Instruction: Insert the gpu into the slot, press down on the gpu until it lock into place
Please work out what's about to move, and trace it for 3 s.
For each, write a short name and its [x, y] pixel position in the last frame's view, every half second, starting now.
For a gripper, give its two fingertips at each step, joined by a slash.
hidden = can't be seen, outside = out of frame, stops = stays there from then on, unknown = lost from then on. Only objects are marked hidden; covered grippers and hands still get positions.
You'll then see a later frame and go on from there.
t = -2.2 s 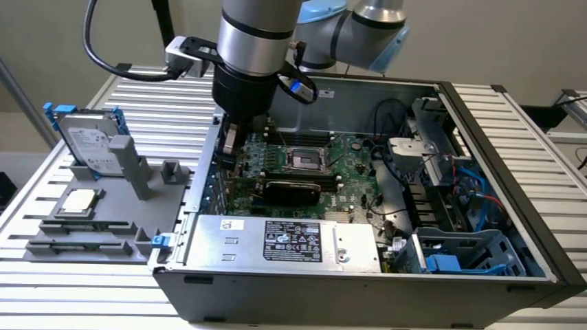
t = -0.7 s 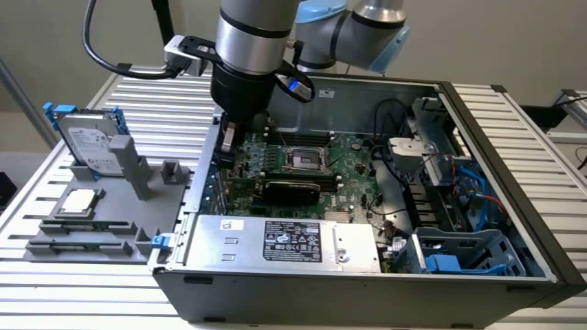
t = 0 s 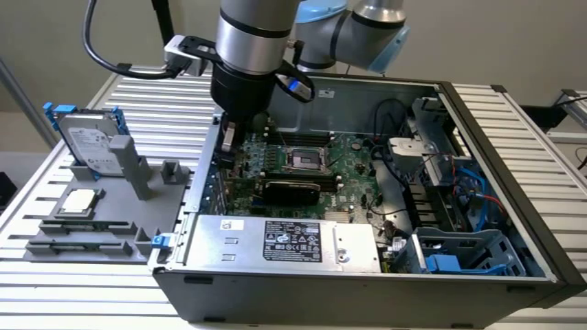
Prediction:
gripper: [228, 163]/[227, 164] [232, 159]/[231, 161] [237, 159]/[237, 160] [247, 160]/[246, 162] [256, 162]/[256, 163] [263, 161]/[263, 163] [272, 159]/[272, 160]

